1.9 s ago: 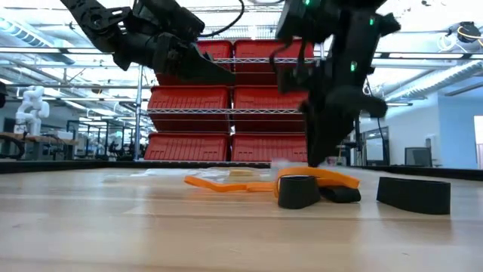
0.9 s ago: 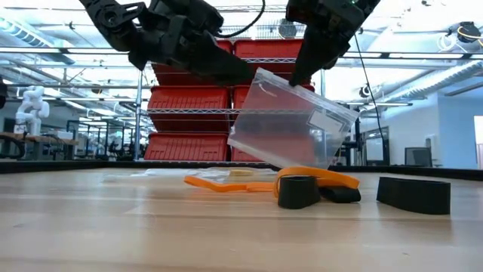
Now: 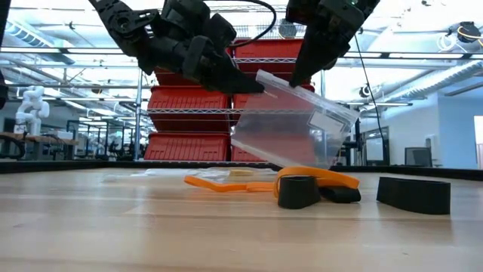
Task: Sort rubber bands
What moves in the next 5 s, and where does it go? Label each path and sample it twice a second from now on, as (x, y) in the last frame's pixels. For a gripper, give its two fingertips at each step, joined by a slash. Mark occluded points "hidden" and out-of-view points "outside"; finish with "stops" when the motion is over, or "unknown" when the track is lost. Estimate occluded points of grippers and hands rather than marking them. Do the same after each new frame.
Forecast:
clear plastic zip bag: (293, 123) (291, 121) (288, 119) (283, 120) (280, 121) (276, 120) (269, 119) (264, 119) (261, 119) stops
robot's left gripper: (263, 91)/(263, 91) (261, 89)/(261, 89) (261, 83)/(261, 83) (260, 85)/(260, 85) (259, 85)/(259, 85) (256, 76)/(256, 76) (253, 79)/(253, 79) stops
robot's right gripper: (291, 85)/(291, 85) (290, 67)/(291, 72) (266, 70)/(269, 73) (266, 75)/(267, 76) (297, 96)/(297, 96) (328, 107)/(328, 108) (301, 77)/(303, 80) (277, 71)/(277, 71) (273, 89)/(273, 89) (273, 81)/(273, 81) (267, 92)/(267, 92)

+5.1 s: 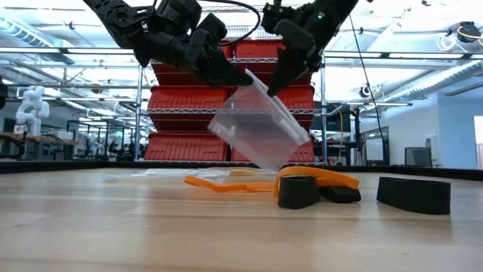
clear plastic zip bag: (260, 122) (262, 123) (260, 123) (256, 123) (251, 121) (245, 118) (240, 116) (237, 102) (235, 86) (268, 91) (277, 95)
robot's left gripper: (251, 82)/(251, 82) (251, 83)/(251, 83) (250, 85)/(250, 85) (250, 85)/(250, 85) (251, 82)/(251, 82) (251, 83)/(251, 83) (254, 77)/(254, 77) (258, 68)/(258, 68) (262, 57)/(262, 57) (264, 51)/(264, 51) (264, 49)/(264, 49)
robot's right gripper: (269, 94)/(269, 94) (276, 97)/(276, 97) (272, 92)/(272, 92) (266, 104)/(266, 104) (256, 102)/(256, 102) (250, 98)/(250, 98) (248, 97)/(250, 101) (242, 91)/(242, 91) (241, 76)/(243, 86) (273, 64)/(274, 76) (304, 45)/(303, 60)

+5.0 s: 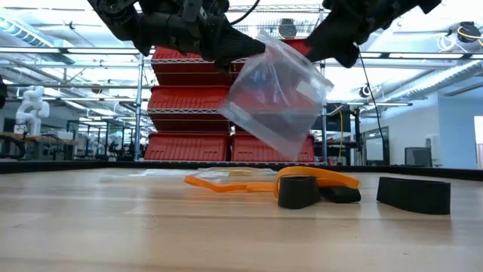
clear plastic zip bag: (277, 95) (279, 99) (277, 104) (277, 105) (276, 106) (275, 109) (273, 112) (273, 112) (273, 111) (271, 112) (269, 114)
wide black rubber band: (414, 196) (414, 196) (400, 194) (392, 191) (386, 189) (386, 189) (386, 189) (344, 85) (304, 73) (300, 73) (297, 73)
robot's left gripper: (264, 49)/(264, 49) (263, 53)/(263, 53) (262, 58)/(262, 58) (261, 60)/(261, 60) (261, 61)/(261, 61) (260, 63)/(260, 63) (258, 68)/(258, 68) stops
robot's right gripper: (304, 45)/(303, 60) (351, 64)/(347, 87) (383, 188)/(386, 200) (379, 169)/(379, 169) (336, 56)/(336, 56) (359, 143)/(374, 145) (365, 199)/(381, 196) (323, 84)/(323, 84) (290, 69)/(290, 69) (288, 57)/(288, 57) (281, 68)/(281, 68)

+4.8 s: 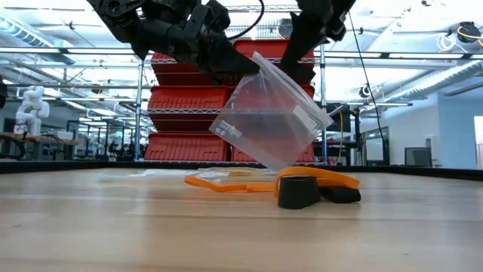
clear plastic zip bag: (270, 113) (267, 115) (263, 116) (259, 118) (255, 119) (251, 119) (251, 117) (246, 115) (241, 112) (244, 103) (251, 92)
wide black rubber band: (298, 73) (295, 74) (293, 78) (292, 83) (290, 87) (287, 84) (281, 81) (277, 80) (274, 80) (275, 71) (281, 59)
robot's left gripper: (258, 70)/(258, 70) (257, 71)/(257, 71) (257, 72)/(257, 72) (257, 73)/(257, 73) (256, 74)/(256, 74) (256, 74)/(256, 74) (256, 71)/(256, 71) (256, 72)/(256, 72) (257, 67)/(257, 67) (258, 66)/(258, 66) (266, 41)/(266, 41)
robot's right gripper: (283, 67)/(283, 67) (280, 70)/(280, 70) (282, 61)/(282, 61) (278, 72)/(278, 72) (276, 85)/(276, 85) (275, 81)/(275, 81) (269, 79)/(269, 79) (260, 75)/(260, 75) (259, 90)/(261, 91) (260, 71)/(267, 76) (264, 55)/(270, 62)

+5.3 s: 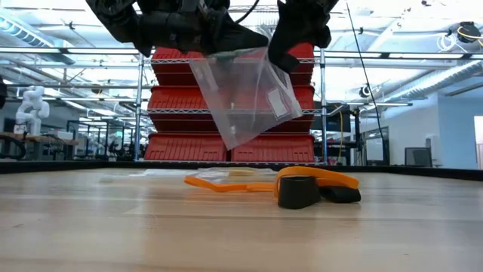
clear plastic zip bag: (248, 90) (266, 83) (283, 76) (290, 66) (297, 56) (285, 85) (264, 119) (248, 138) (248, 141) (252, 141) (255, 135)
wide black rubber band: (284, 61) (294, 43) (303, 26) (302, 30) (301, 34) (316, 53) (340, 103) (358, 152) (360, 146) (355, 158) (349, 175)
robot's left gripper: (267, 43)/(267, 43) (270, 32)/(270, 32) (271, 26)/(271, 26) (271, 26)/(271, 26) (271, 26)/(271, 26) (269, 35)/(269, 35) (254, 82)/(254, 82) (244, 101)/(244, 101) (243, 103)/(243, 103) (237, 111)/(237, 111) (246, 92)/(246, 92)
robot's right gripper: (267, 58)/(268, 59) (292, 22)/(292, 22) (293, 17)/(293, 17) (287, 22)/(287, 22) (277, 27)/(277, 27) (282, 39)/(282, 39) (346, 137)/(346, 137) (328, 143)/(331, 146) (331, 138)/(331, 138) (340, 135)/(342, 139) (281, 100)/(281, 100)

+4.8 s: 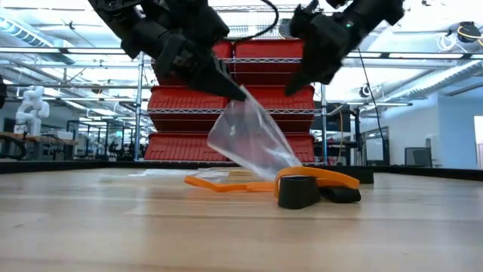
clear plastic zip bag: (254, 137) (257, 133) (260, 129) (262, 128) (263, 130) (264, 131) (245, 124) (221, 115) (249, 113) (262, 117) (267, 115)
robot's left gripper: (243, 101)/(243, 101) (249, 87)/(249, 87) (249, 87)/(249, 87) (250, 87)/(250, 87) (250, 87)/(250, 87) (249, 90)/(249, 90) (250, 90)/(250, 90) (257, 81)/(257, 81) (261, 73)/(261, 73) (260, 76)/(260, 76) (263, 70)/(263, 70)
robot's right gripper: (285, 92)/(285, 95) (276, 97)/(276, 97) (280, 97)/(280, 97) (271, 95)/(271, 95) (261, 85)/(261, 85) (252, 111)/(252, 112) (256, 106)/(256, 106) (226, 95)/(231, 108) (244, 99)/(245, 99) (284, 94)/(284, 94) (274, 84)/(276, 92)

